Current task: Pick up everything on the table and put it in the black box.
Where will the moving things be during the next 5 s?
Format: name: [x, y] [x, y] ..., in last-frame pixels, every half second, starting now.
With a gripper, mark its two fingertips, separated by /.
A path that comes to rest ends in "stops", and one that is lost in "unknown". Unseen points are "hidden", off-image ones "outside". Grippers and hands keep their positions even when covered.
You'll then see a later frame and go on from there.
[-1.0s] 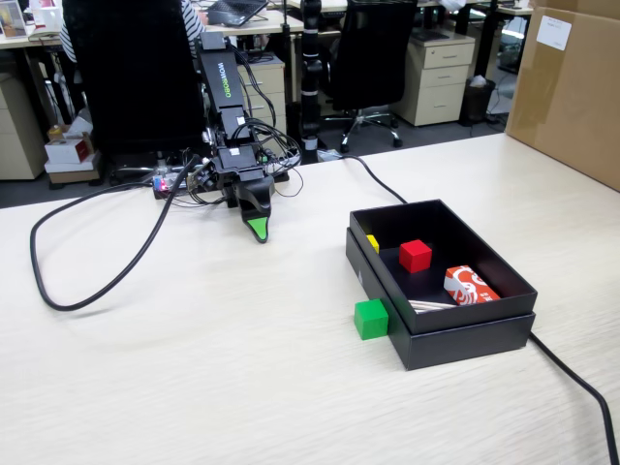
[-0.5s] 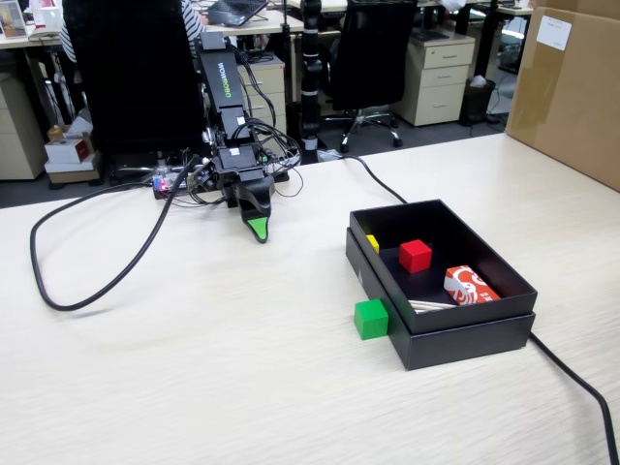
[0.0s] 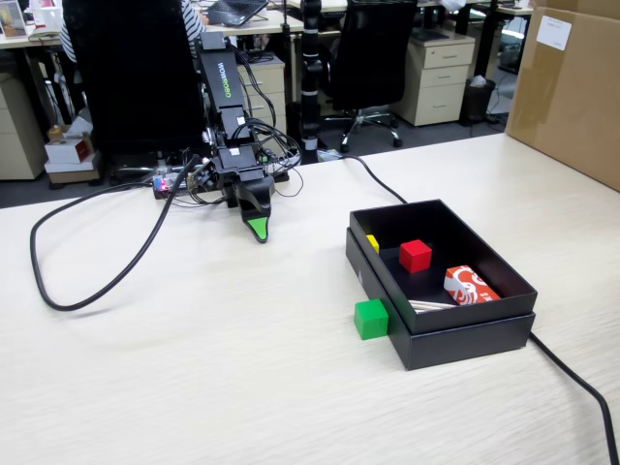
green cube: [371, 319] [371, 319] [371, 319] [371, 319] [371, 319] [371, 319] [371, 319] [370, 318] [367, 313] [355, 256] [400, 223]
black robot gripper: [266, 215]/[263, 241] [266, 215]/[263, 241] [266, 215]/[263, 241] [280, 203]/[274, 224] [318, 217]/[310, 230] [366, 254]/[356, 259] [372, 314]/[356, 301] [370, 328]/[357, 313] [368, 327]/[357, 312] [353, 270]/[347, 262] [404, 239]/[389, 233]

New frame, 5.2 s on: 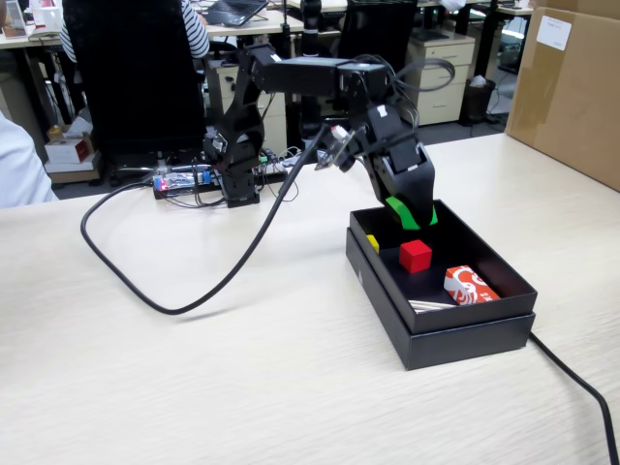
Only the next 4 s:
green cube: [418, 210] [402, 263] [404, 274] stops
black robot gripper: [424, 227]/[406, 222] [410, 279]/[394, 269] [417, 267]/[392, 261] [405, 175]/[371, 198] [318, 180]/[296, 202] [274, 214]/[264, 233] [264, 216]/[260, 242] stops

